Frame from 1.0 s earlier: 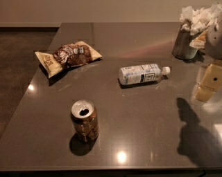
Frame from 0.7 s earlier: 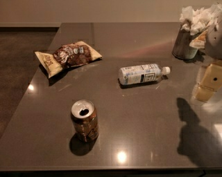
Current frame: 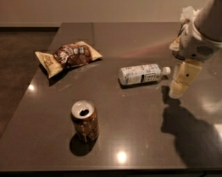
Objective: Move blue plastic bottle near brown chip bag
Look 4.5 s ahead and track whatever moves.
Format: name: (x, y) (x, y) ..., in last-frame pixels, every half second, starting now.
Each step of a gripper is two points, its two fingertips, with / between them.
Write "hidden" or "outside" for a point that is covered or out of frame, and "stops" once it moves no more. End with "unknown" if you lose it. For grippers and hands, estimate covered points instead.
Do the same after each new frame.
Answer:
blue-labelled plastic bottle: (143, 74) (143, 74) (143, 74) (143, 74) (140, 74) (132, 73) (116, 70) (102, 69) (94, 71) (91, 70)
robot gripper: (174, 96)/(171, 48) (162, 93)/(159, 50) (155, 91)/(151, 53) (152, 91)/(147, 58) (146, 86)/(143, 63) (136, 81)/(135, 66) (120, 78)/(119, 63) (107, 76)/(106, 62) (99, 78)/(98, 64) (95, 77)/(95, 63)

